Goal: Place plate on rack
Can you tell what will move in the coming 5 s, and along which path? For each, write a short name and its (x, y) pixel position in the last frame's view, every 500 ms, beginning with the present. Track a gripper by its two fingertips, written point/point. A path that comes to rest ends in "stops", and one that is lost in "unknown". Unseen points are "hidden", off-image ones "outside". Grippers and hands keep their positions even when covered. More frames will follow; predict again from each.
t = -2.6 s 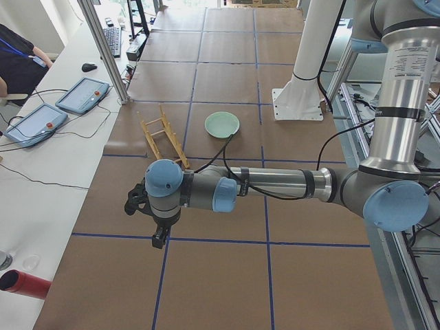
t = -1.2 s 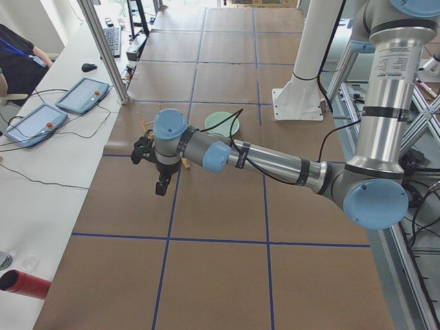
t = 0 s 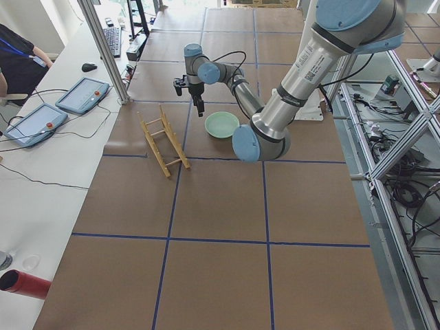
light green plate: (222, 124) (222, 124) (222, 124) (222, 124) (221, 123) (219, 119) (216, 115) (198, 101) (179, 87) (161, 79) (146, 86)
robot's left gripper: (201, 117)/(196, 107) (212, 113)/(206, 106) (215, 114)/(211, 109) (215, 117)/(212, 113) (214, 117)/(213, 116) (214, 117)/(214, 117) (211, 103)/(211, 103) (195, 78)/(195, 78) (174, 61)/(174, 61) (160, 59)/(160, 58) (141, 66)/(140, 66)

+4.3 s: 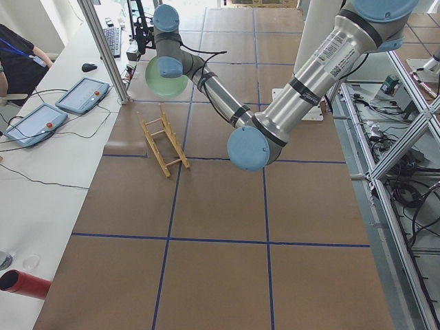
light green plate: (166, 77) (148, 85) (143, 88) (140, 91) (138, 94) (142, 100) (145, 106) (147, 109) (150, 112) stops
robot's left gripper: (164, 56)/(164, 56) (147, 64)/(147, 64) (130, 62)/(130, 62) (137, 67)/(137, 67) (139, 75)/(139, 74) (143, 82)/(143, 82) (146, 88)/(146, 88) (152, 95)/(152, 95) (155, 99)/(154, 95) (151, 107)/(149, 88) (151, 123)/(150, 103)

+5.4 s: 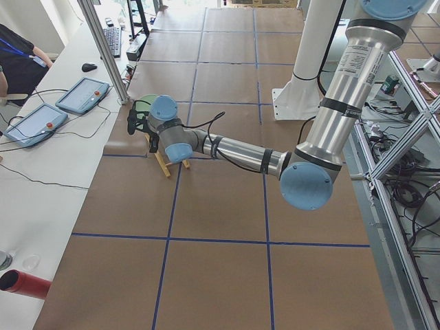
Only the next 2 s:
robot's left gripper: (151, 155)/(154, 135) (158, 197)/(166, 177) (172, 233)/(180, 210) (172, 243)/(180, 219) (170, 241)/(178, 216)

